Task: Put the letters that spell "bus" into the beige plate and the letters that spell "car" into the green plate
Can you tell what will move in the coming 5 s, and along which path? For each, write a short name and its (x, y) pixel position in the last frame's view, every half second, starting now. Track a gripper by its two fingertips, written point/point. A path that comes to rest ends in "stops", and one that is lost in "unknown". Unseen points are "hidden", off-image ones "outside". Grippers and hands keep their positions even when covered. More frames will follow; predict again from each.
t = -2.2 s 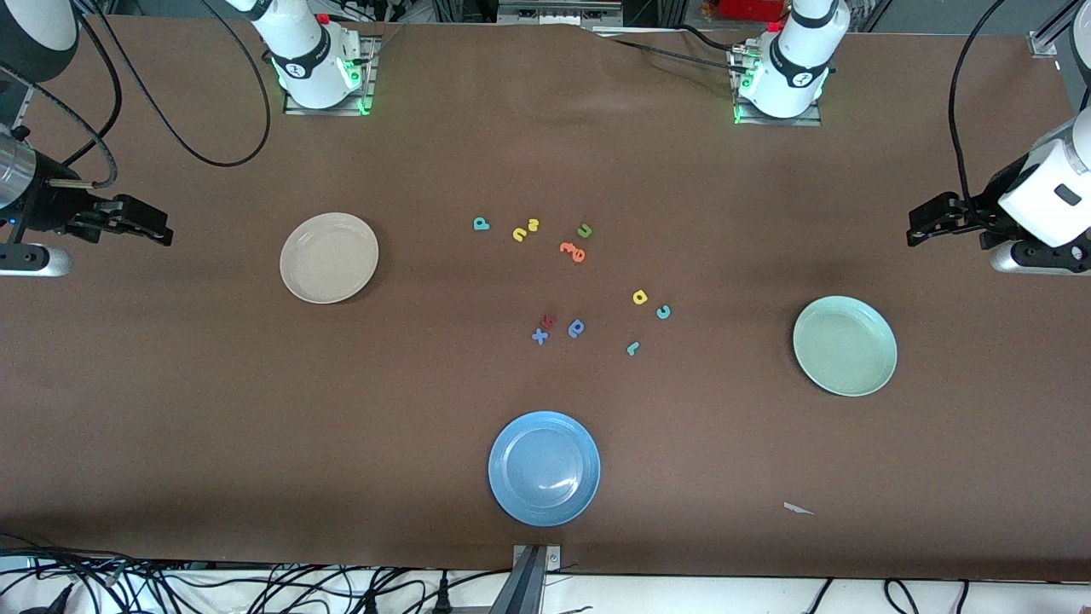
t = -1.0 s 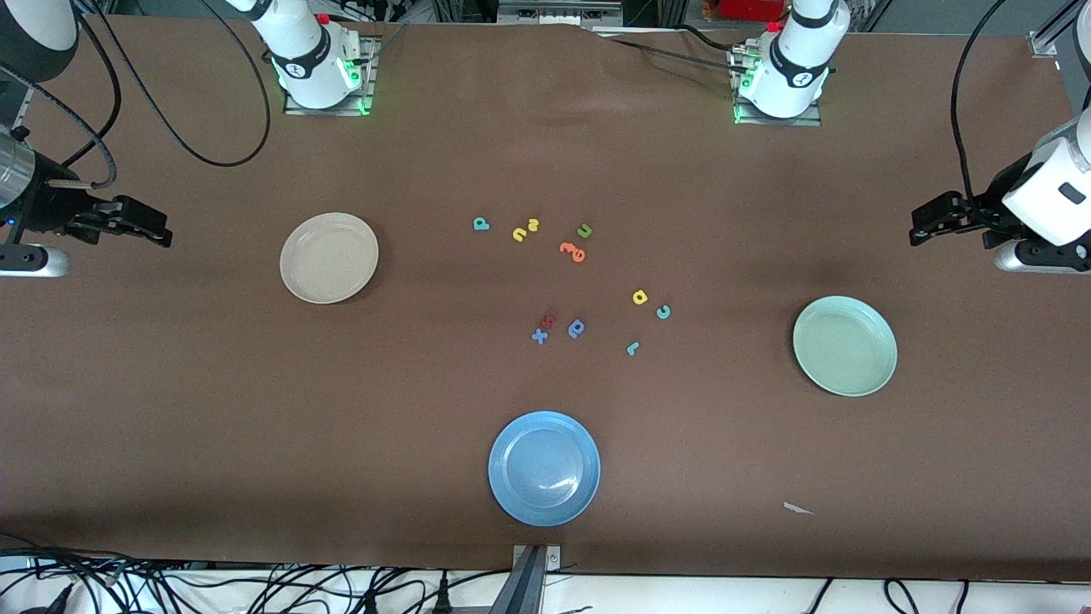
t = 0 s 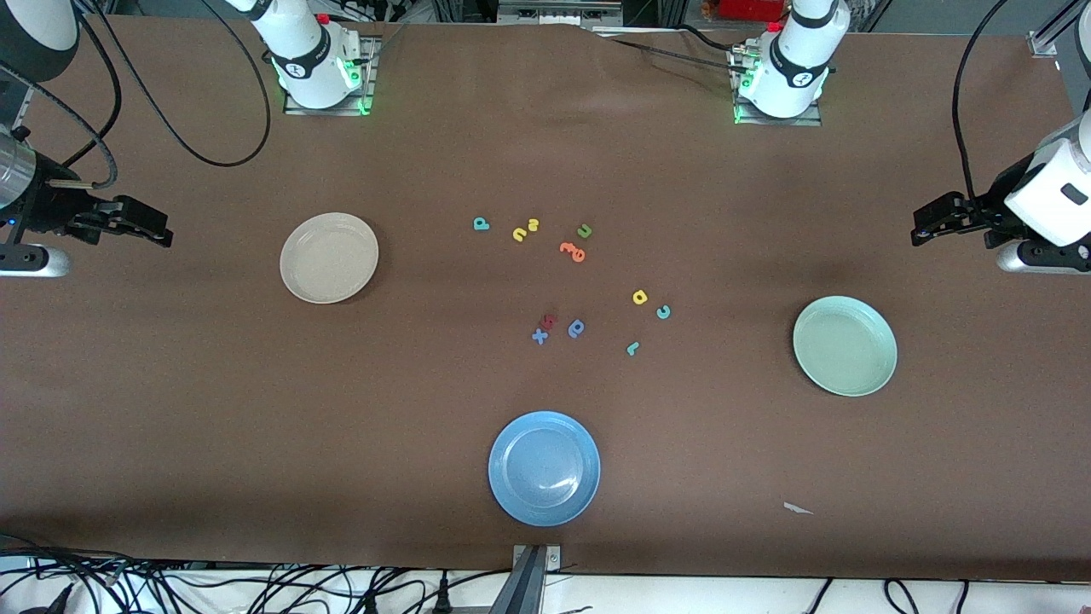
robot's left gripper: (915, 239)/(982, 241) (915, 239)/(982, 241) (915, 239)/(982, 241) (915, 239)/(982, 241) (915, 239)/(982, 241) (915, 239)/(982, 241) (915, 239)/(982, 241) (908, 241)/(975, 244) (835, 280)/(894, 287) (723, 311)/(776, 316) (649, 324)/(697, 325)
robot's right gripper: (101, 238)/(167, 241) (100, 238)/(166, 241) (99, 238)/(165, 241) (99, 238)/(164, 241) (99, 238)/(164, 241) (98, 238)/(164, 241) (98, 238)/(163, 241) (85, 239)/(150, 244) (69, 240)/(132, 247) (108, 233)/(171, 236) (197, 250)/(259, 246)

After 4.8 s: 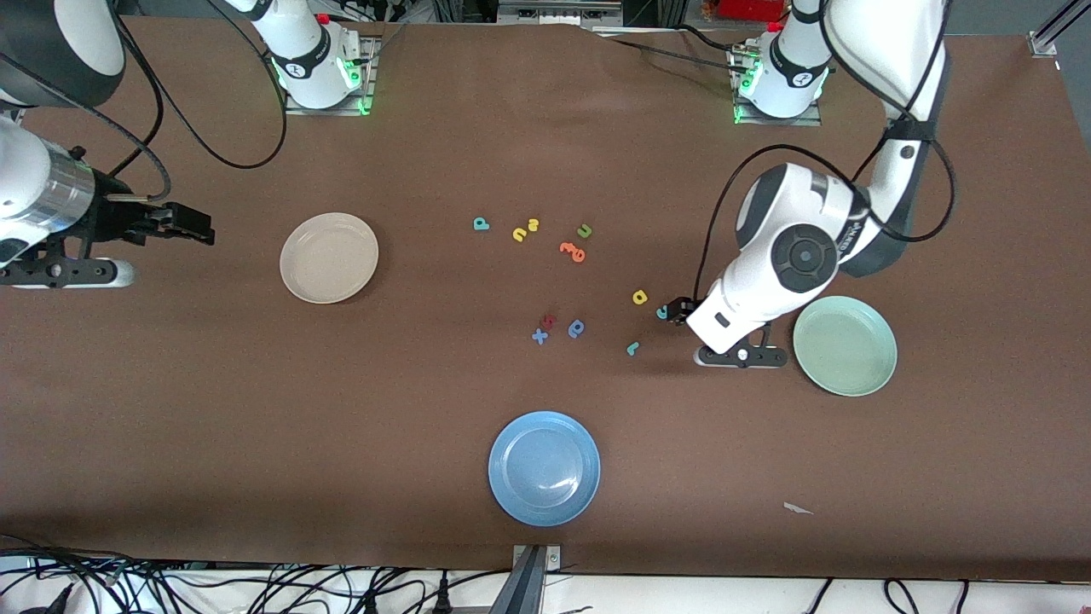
robot's left gripper: (676, 320)/(727, 322) (632, 331)/(679, 333) (617, 356)/(661, 357) (610, 353)/(647, 355) (609, 346)/(639, 348) (615, 347)/(638, 348) (620, 347)/(635, 348) (624, 348)/(633, 348) (625, 348)/(634, 349) (677, 352)/(686, 353) (778, 349)/(787, 350)
robot's right gripper: (150, 240)/(213, 239) (269, 265)/(327, 261) (353, 269)/(404, 272) (401, 254)/(448, 256) (423, 243)/(467, 246) (451, 238)/(492, 245) (463, 229)/(503, 235) (464, 226)/(503, 230) (468, 227)/(498, 229) (473, 228)/(490, 229) (480, 229)/(481, 229)

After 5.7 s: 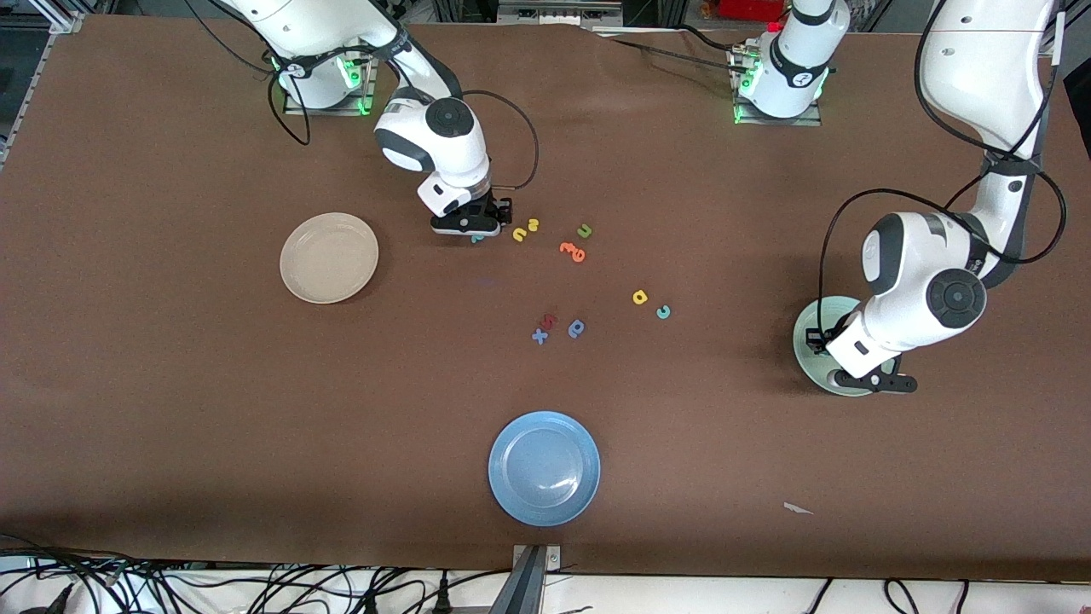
teal letter b: (477, 235) (476, 235) (474, 236) (473, 239) (471, 242) (426, 256) hidden hidden (331, 263) stops
robot's left gripper: (818, 349)/(826, 349) (823, 341)/(846, 343) (752, 327)/(798, 328) (669, 314)/(711, 309) (647, 312)/(685, 305) (653, 313)/(685, 307) (650, 310)/(678, 305) (653, 310)/(673, 306) (656, 310)/(669, 307) (657, 311)/(669, 309) (692, 321)/(706, 320)
robot's right gripper: (464, 228)/(498, 230) (458, 230)/(497, 232) (462, 234)/(491, 235) (468, 236)/(485, 236) (465, 240)/(479, 239) (412, 253)/(426, 253) (359, 244)/(373, 242) (329, 247)/(345, 243) (314, 247)/(359, 238) (355, 237)/(402, 234) (443, 226)/(486, 230)

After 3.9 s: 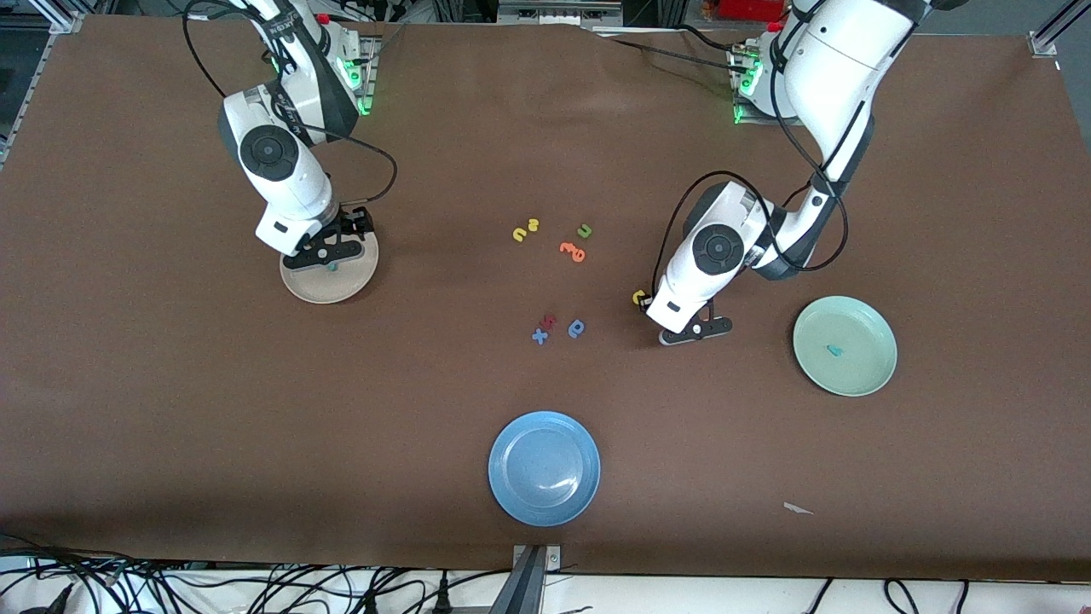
robot's left gripper: (656, 310)/(669, 307) (656, 311)/(669, 308) (682, 318)/(695, 317) (783, 339)/(797, 340) (826, 339)/(843, 340) (763, 333)/(809, 336) (670, 320)/(714, 312) (626, 308)/(666, 295) (624, 307)/(660, 295) (627, 303)/(651, 293) (628, 302)/(646, 295)
robot's right gripper: (316, 247)/(358, 239) (345, 239)/(392, 235) (433, 228)/(477, 232) (469, 228)/(511, 235) (491, 236)/(532, 244) (493, 239)/(532, 248) (498, 237)/(535, 246) (506, 240)/(529, 246) (510, 242)/(523, 245) (497, 246)/(510, 248) (419, 253)/(434, 254)

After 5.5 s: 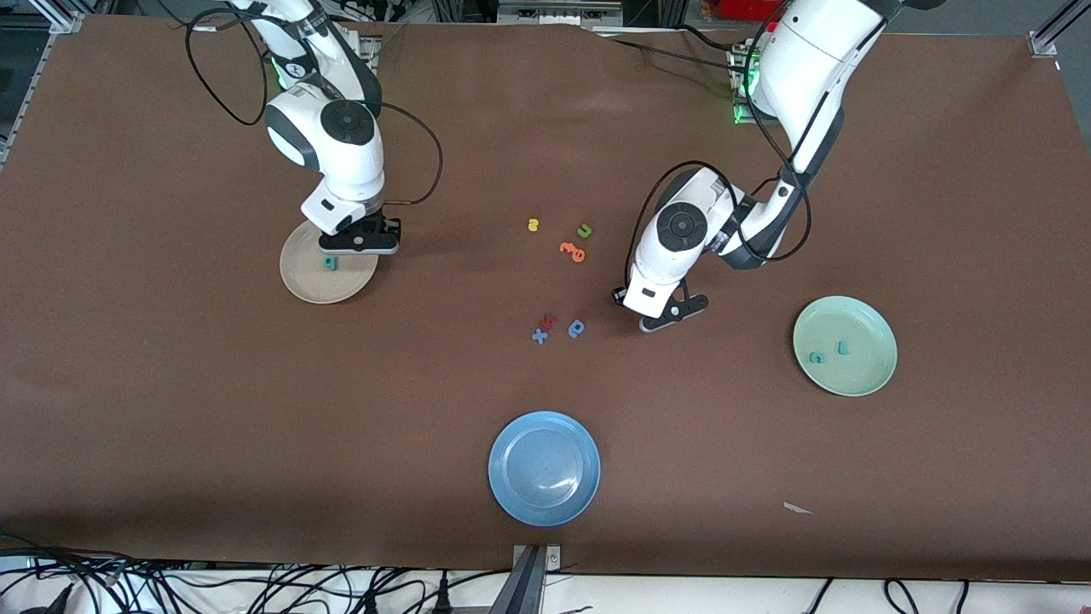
yellow letter s: (534, 223) (534, 223) (534, 223) (534, 223) (534, 223) (534, 223) (534, 223) (534, 223) (503, 231) (467, 241) (431, 251)
robot's left gripper: (630, 302)/(644, 296) (631, 301)/(643, 297) (636, 303)/(648, 299) (718, 326)/(732, 324) (806, 339)/(820, 339) (826, 341)/(863, 344) (850, 351)/(902, 354) (893, 325)/(951, 329) (911, 295)/(974, 296) (900, 275)/(967, 276) (900, 265)/(966, 266)
robot's right gripper: (355, 253)/(370, 253) (334, 254)/(355, 254) (341, 246)/(374, 246) (406, 224)/(439, 226) (472, 205)/(505, 208) (505, 220)/(538, 225) (511, 219)/(543, 225) (516, 222)/(541, 226) (522, 225)/(536, 228) (511, 240)/(521, 241) (423, 251)/(434, 251)

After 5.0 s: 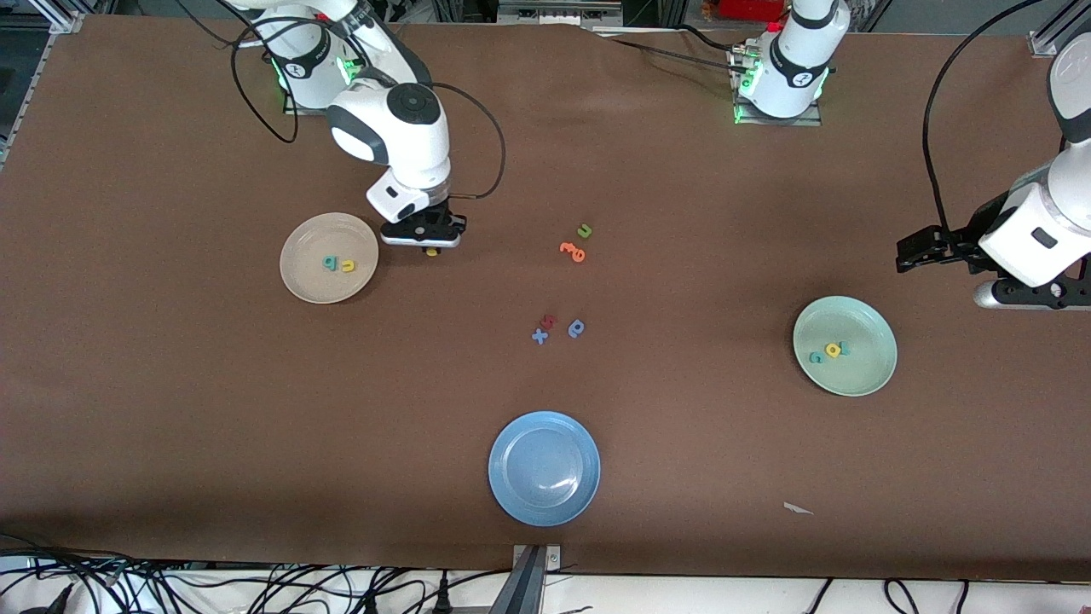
yellow letter s: (431, 251) hidden hidden (346, 249) stops
robot's right gripper: (425, 251)/(436, 251) (357, 237)/(368, 237) (319, 241)/(338, 240) (308, 236)/(356, 235) (297, 242)/(350, 242) (199, 238)/(263, 234) (134, 230)/(205, 228) (106, 236)/(177, 235) (104, 232)/(174, 233) (84, 226)/(153, 229) (105, 226)/(171, 227)

